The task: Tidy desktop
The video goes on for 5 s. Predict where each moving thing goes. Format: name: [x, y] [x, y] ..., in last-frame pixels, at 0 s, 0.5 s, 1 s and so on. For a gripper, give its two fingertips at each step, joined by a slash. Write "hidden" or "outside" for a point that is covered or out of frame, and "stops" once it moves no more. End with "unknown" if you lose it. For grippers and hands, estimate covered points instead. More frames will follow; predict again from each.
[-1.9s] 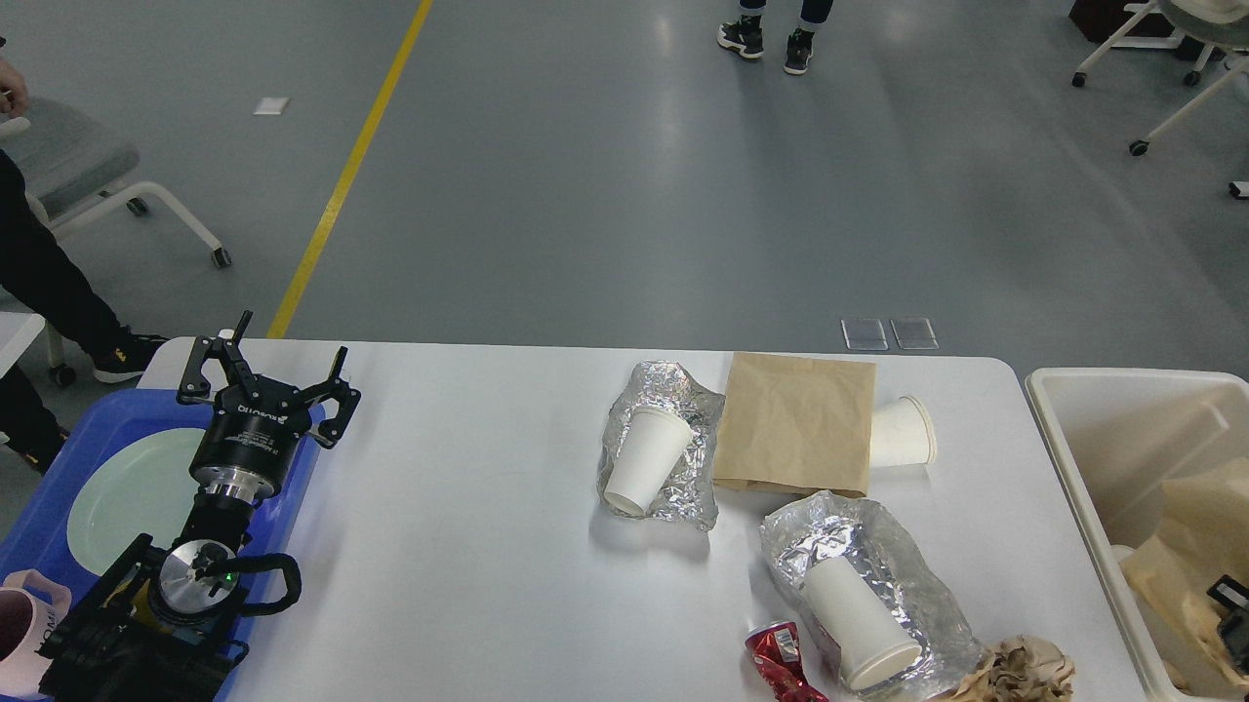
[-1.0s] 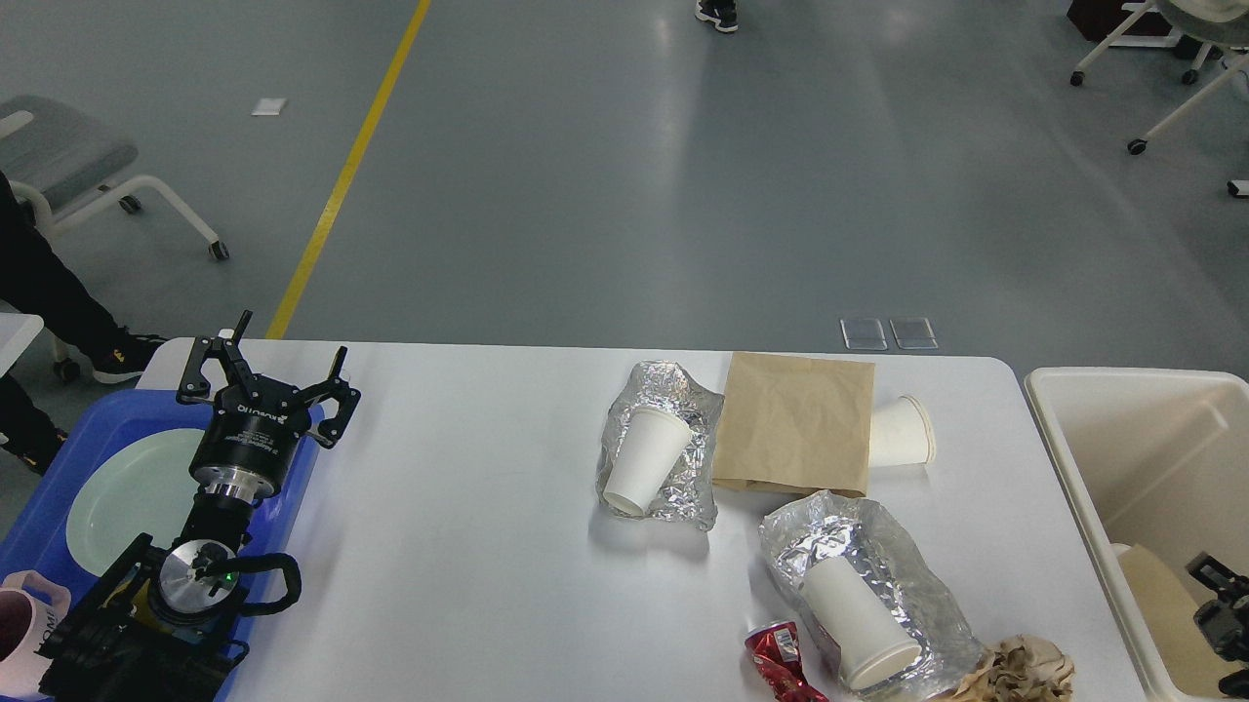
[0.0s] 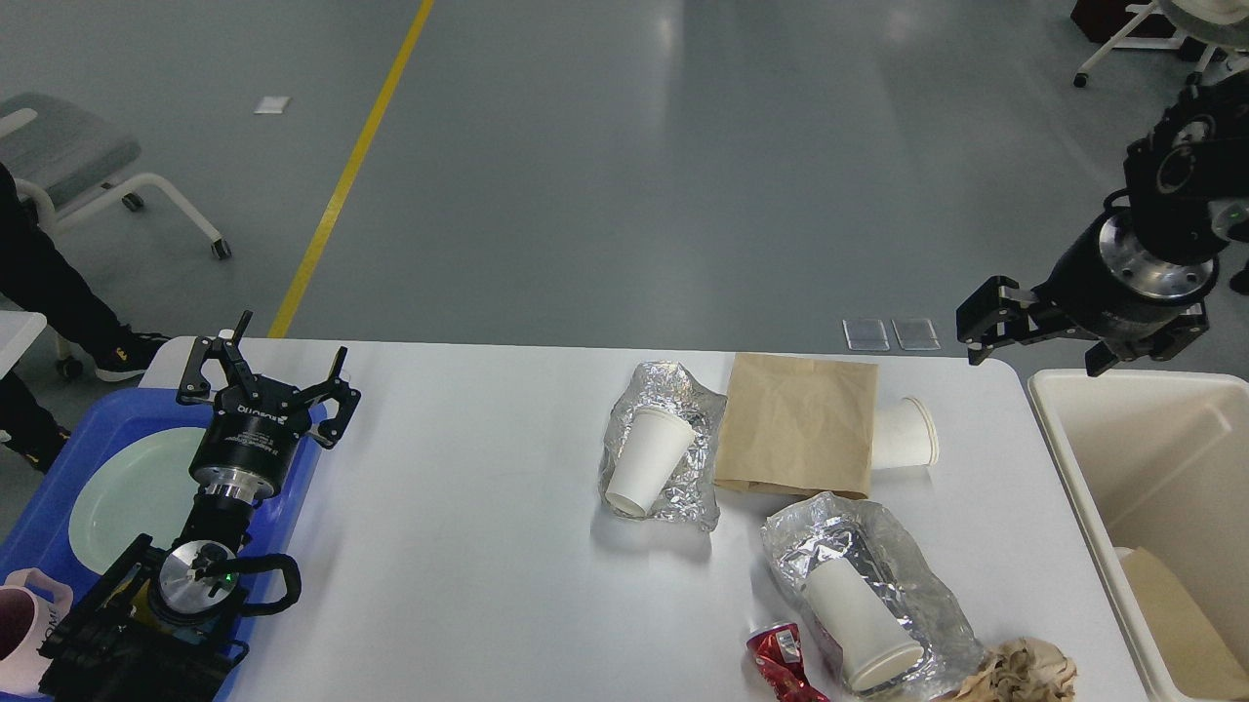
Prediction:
flat brown paper bag: [794, 423] [794, 423] [794, 423] [794, 423] [794, 423] [793, 425] [792, 430] [796, 429] [816, 402] [935, 388] [1113, 399]
robot's right gripper: [974, 356]/[1080, 366] [923, 431]/[1042, 426] [838, 404]/[928, 409] [821, 427]/[897, 441] [795, 451]/[867, 468] [793, 466]/[844, 480] [815, 489]/[815, 489] [814, 487]/[814, 487] [836, 430]/[836, 430] [973, 445]/[973, 445] [1127, 409]/[1127, 409]

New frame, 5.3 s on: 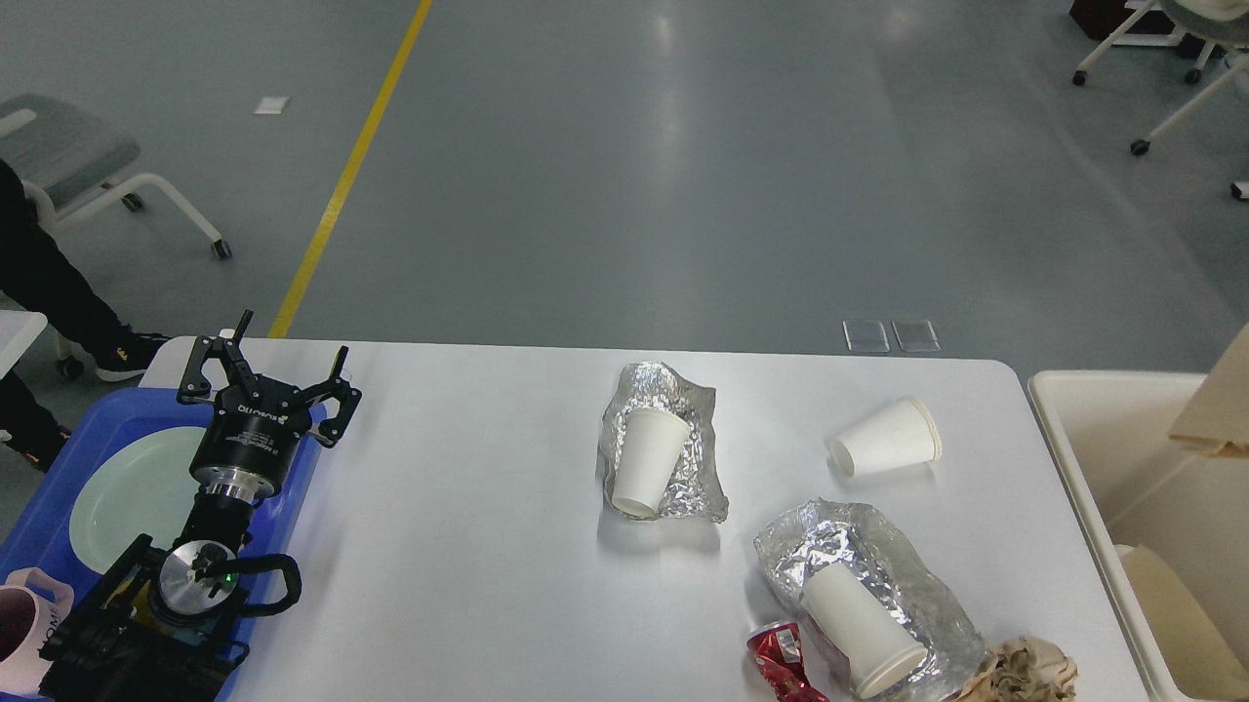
flat brown paper bag: [1226, 406] [1236, 524] [1206, 560] [1196, 581] [1192, 613] [1190, 624] stops
robot's right gripper: outside outside [1214, 619]/[1214, 619] [1181, 576]/outside [1195, 485]/outside [1007, 359]/[1112, 360] [898, 411]/[1015, 408] [915, 437]/[1029, 449] [901, 569]/[987, 566] [907, 576]/[985, 570] [887, 590]/[939, 586]

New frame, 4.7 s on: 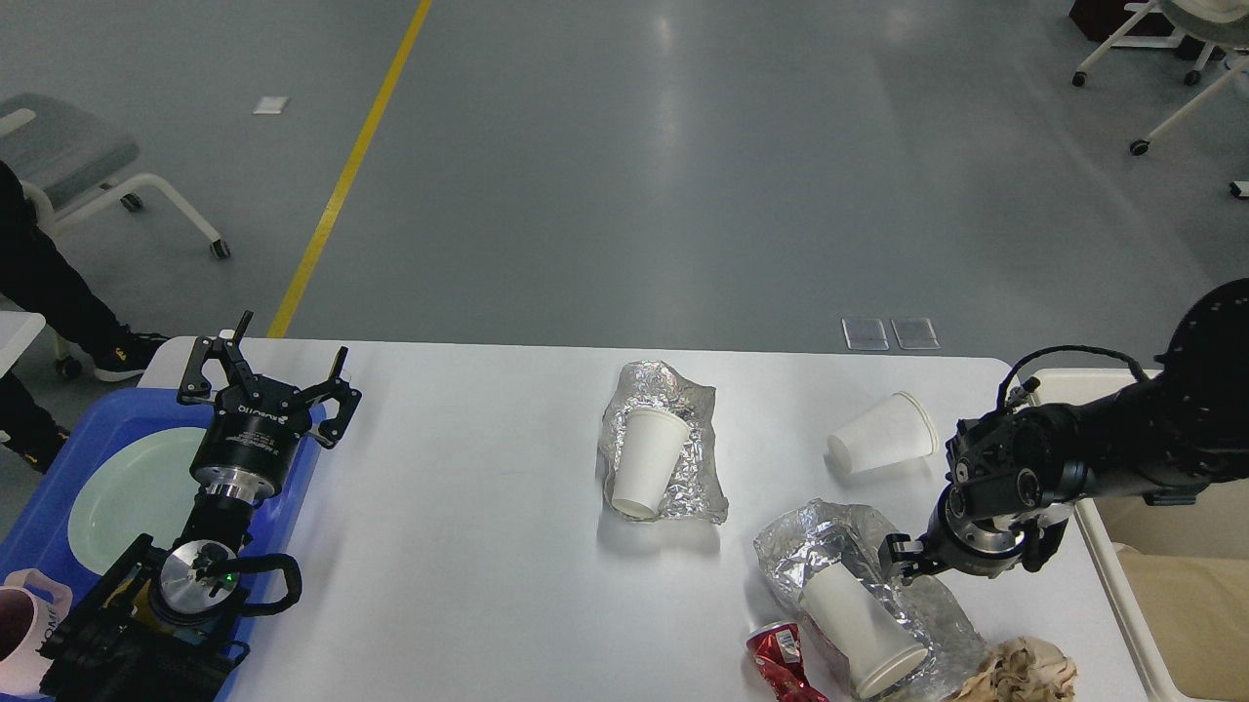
large foil sheet: [868, 599] [868, 599] [872, 552] [875, 521] [878, 490] [984, 424] [1198, 437] [1220, 536] hidden hidden hidden
white paper cup: [863, 630] [863, 630] [859, 560] [851, 530] [842, 500] [942, 435] [1178, 433] [1217, 521] hidden hidden hidden
robot's right gripper: [902, 579]/[979, 572] [910, 591]/[912, 591] [916, 587]/[916, 587] [913, 588]/[913, 588] [934, 548]/[934, 548] [1053, 460]/[1053, 460] outside outside outside [1245, 597]/outside [1235, 496]/outside

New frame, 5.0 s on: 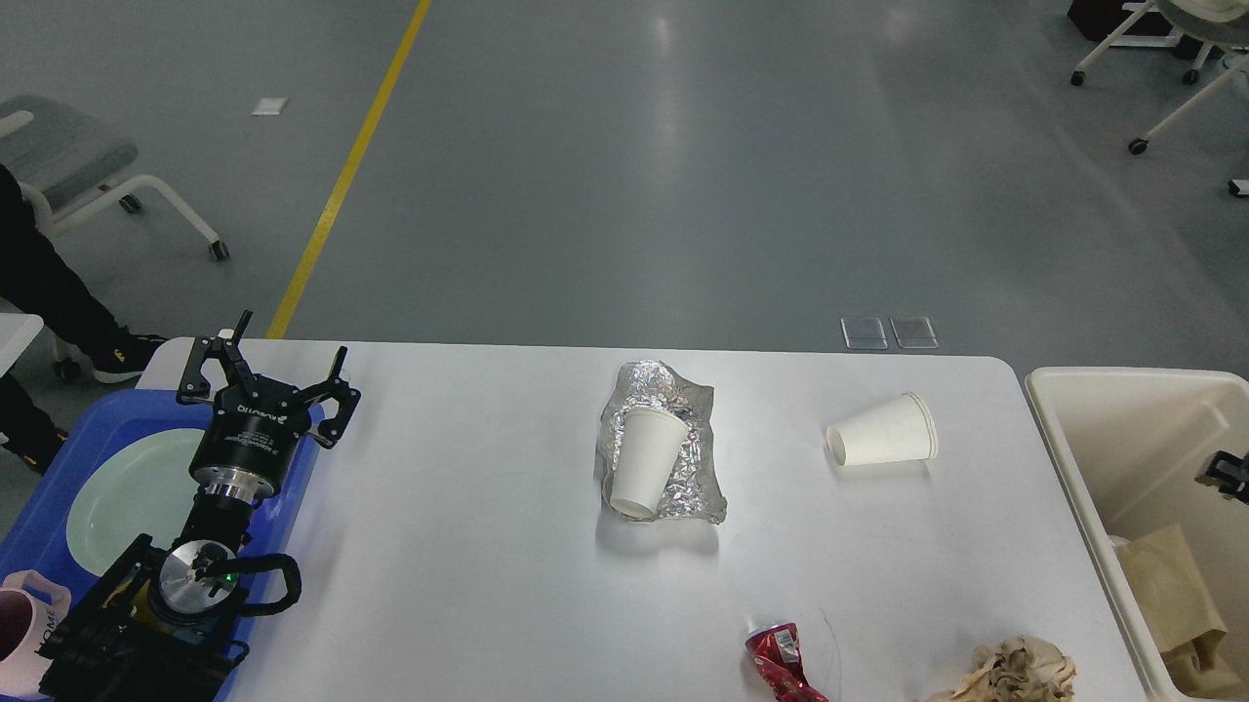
robot's right gripper: [1237, 498]/outside [1054, 375]/[1173, 381] [950, 439]/[1079, 440] [907, 428]/[1026, 430] [848, 378]/[924, 419] [872, 420]/[906, 485] [884, 402]/[903, 470] [866, 400]/[884, 468] [846, 407]/[865, 472] [851, 416]/[864, 465] [853, 442]/[853, 442]

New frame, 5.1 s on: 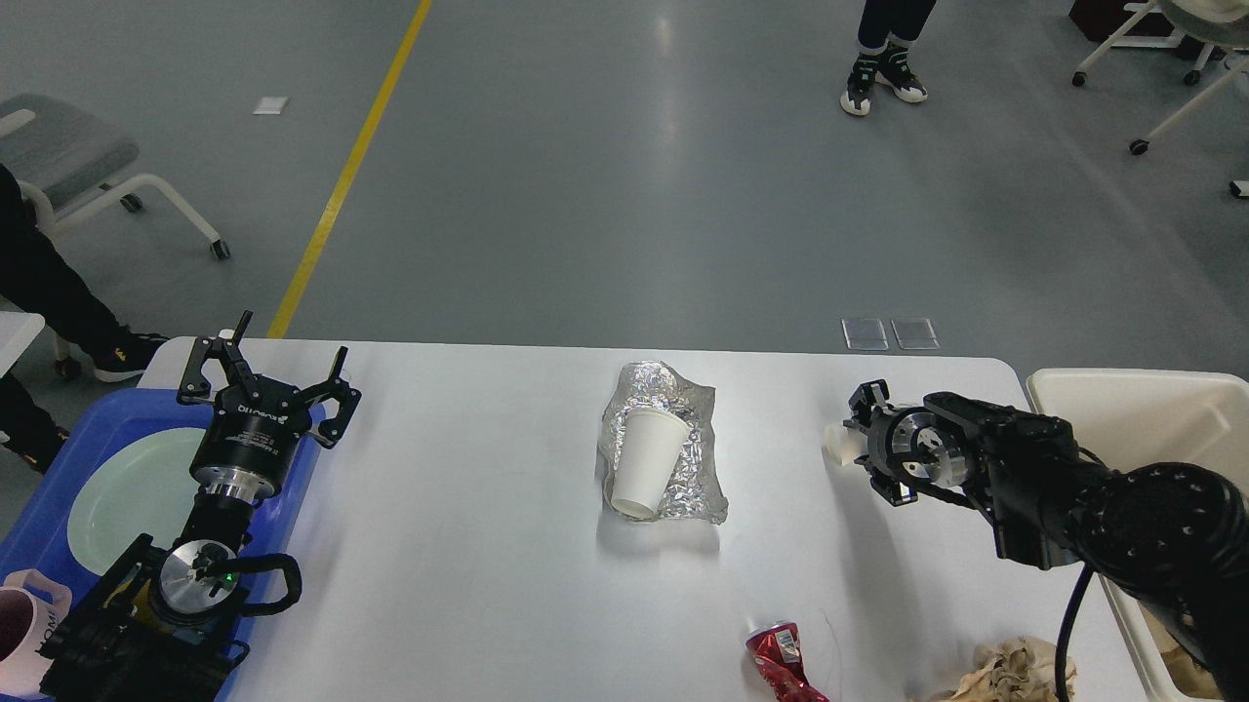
white paper cup: [872, 437] [939, 421] [1019, 428] [1110, 464] [1228, 530] hidden hidden hidden [1167, 665] stops
robot's right gripper: [853, 442]/[853, 442] [913, 419]/[913, 419] [1014, 445]/[1014, 445] [1100, 431]/[1100, 431] outside [1215, 620]/[1215, 620] [1194, 584]/outside [1212, 545]/outside [1120, 459]/[1219, 491] [967, 380]/[1077, 382] [873, 413]/[993, 406]

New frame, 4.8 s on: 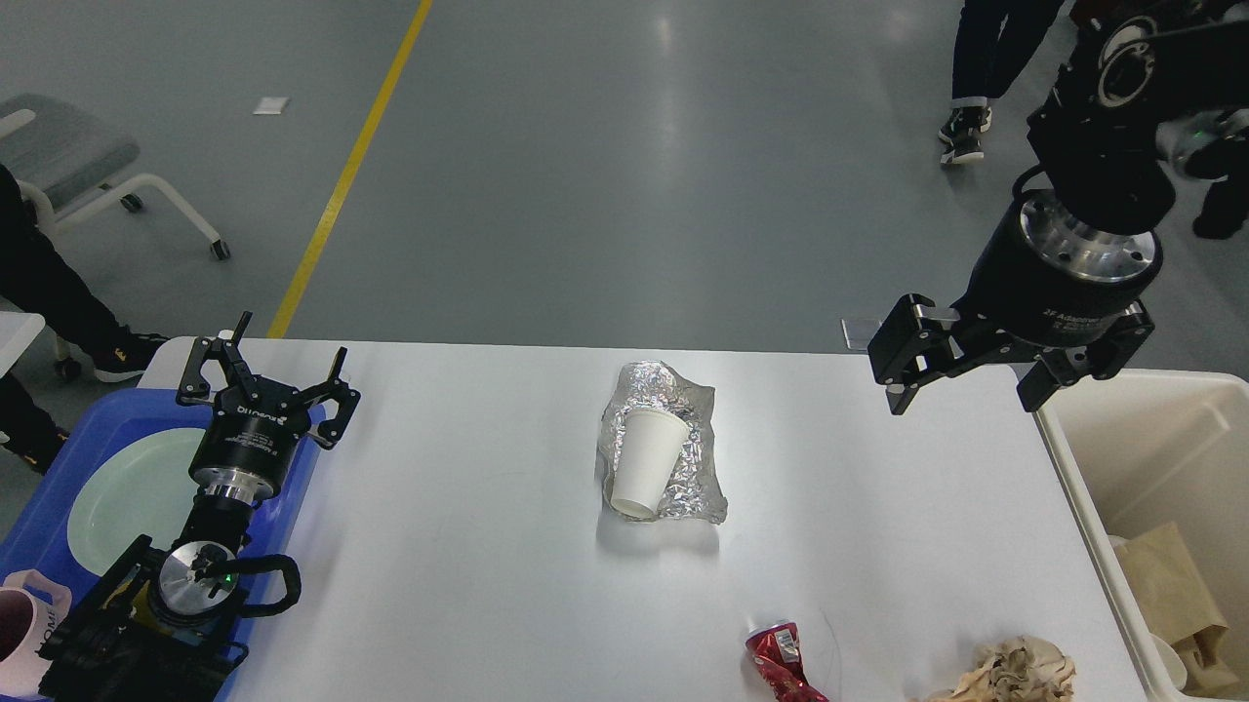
small foil sheet: [660, 445] [660, 445] [660, 445] [660, 445] [660, 445] [660, 445] [650, 449] [662, 435] [726, 401] [792, 391] [926, 409]
white paper cup: [650, 462] [650, 462] [650, 462] [650, 462] [650, 462] [650, 462] [646, 468] [650, 444] [688, 396] [734, 380] [867, 396]
robot's right gripper: [895, 406]/[1014, 401] [824, 431]/[936, 428] [689, 448]/[756, 513] [674, 471]/[703, 545] [672, 493]/[687, 566] [668, 532]/[668, 534] [668, 532]/[668, 532] [690, 500]/[690, 500] [825, 428]/[825, 428] [866, 466]/[866, 466] [1015, 469]/[1015, 469]

